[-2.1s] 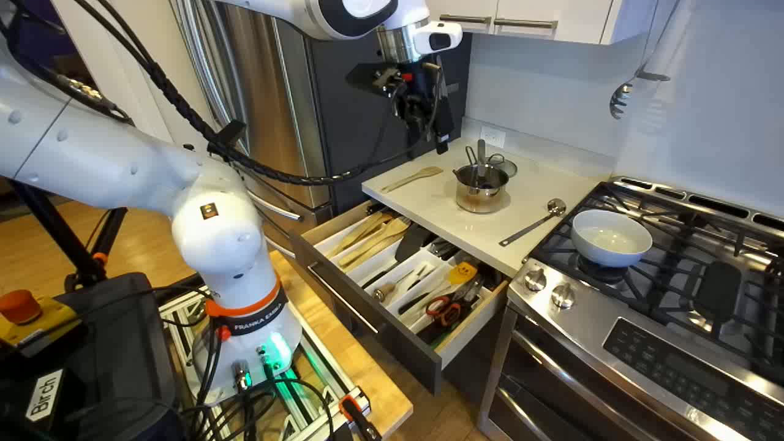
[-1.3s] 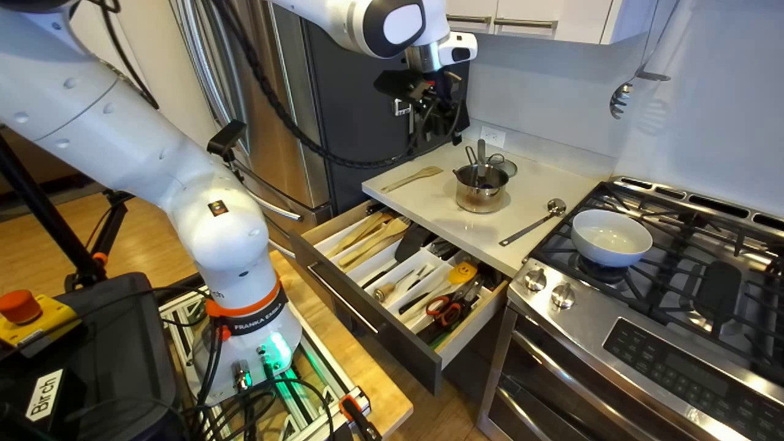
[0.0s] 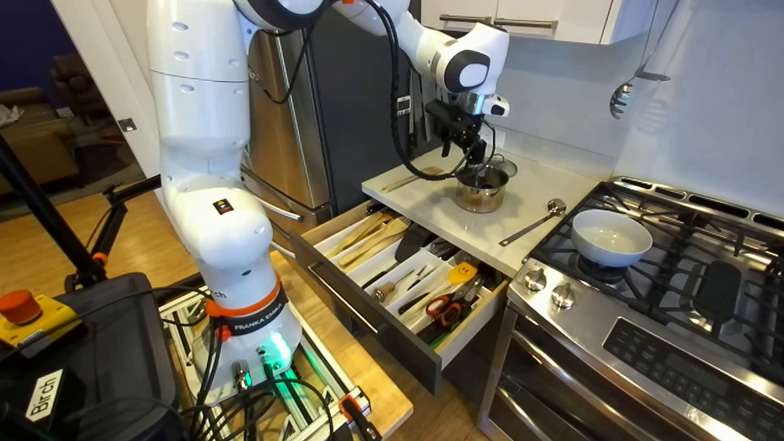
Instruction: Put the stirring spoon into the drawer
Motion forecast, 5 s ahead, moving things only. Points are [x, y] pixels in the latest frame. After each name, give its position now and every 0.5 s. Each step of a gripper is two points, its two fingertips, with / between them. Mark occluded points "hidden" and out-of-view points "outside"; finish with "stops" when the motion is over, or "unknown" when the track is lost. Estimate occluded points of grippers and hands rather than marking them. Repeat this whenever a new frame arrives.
gripper: [467, 173]/[447, 158] [462, 178]/[443, 164] [464, 185]/[447, 173] [461, 185]/[456, 181] [458, 172]/[456, 171] [458, 146]/[457, 145] [466, 155]/[454, 146] [490, 170]/[468, 157] [475, 176]/[456, 163] [478, 182]/[461, 170] [471, 181]/[466, 177]

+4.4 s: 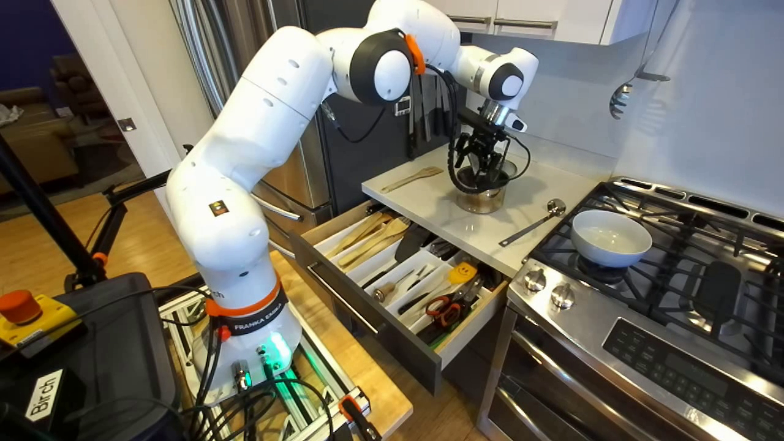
dark stirring spoon: [475, 172] [475, 172] [475, 173] [473, 169] [467, 155] [462, 141] [446, 142] [416, 166] [386, 190] [377, 213] [383, 236]
gripper: [477, 181]/[459, 169] [472, 182]/[465, 177] [475, 185]/[464, 175] [470, 185]/[465, 180] [467, 171]/[463, 167] [455, 137]/[451, 132] [424, 116]/[420, 110] [394, 137]/[391, 130] [379, 171]/[375, 165] [347, 218]/[344, 213] [361, 227]/[357, 222]

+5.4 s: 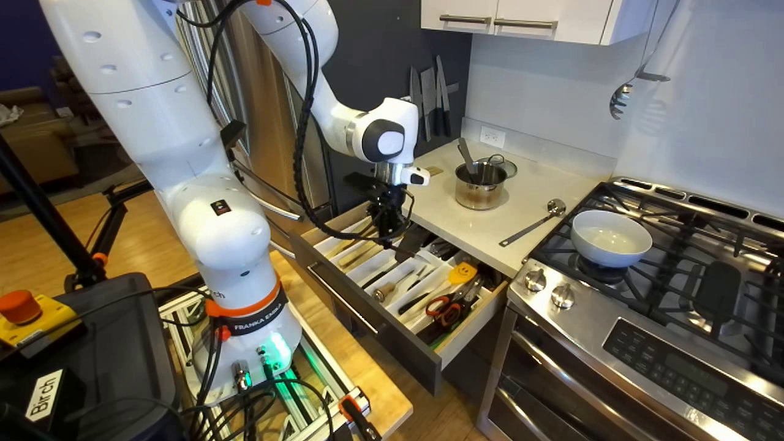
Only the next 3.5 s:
dark stirring spoon: [405, 250] [422, 251] [430, 249] [432, 254] [429, 261] [435, 268] [437, 272] [431, 284]
gripper: [388, 248]/[383, 245] [406, 252]/[401, 250] [414, 249]/[409, 247] [414, 256]/[408, 254] [423, 265]/[418, 263] [434, 271]/[429, 270] [439, 273]/[430, 271] [428, 270]/[404, 263]

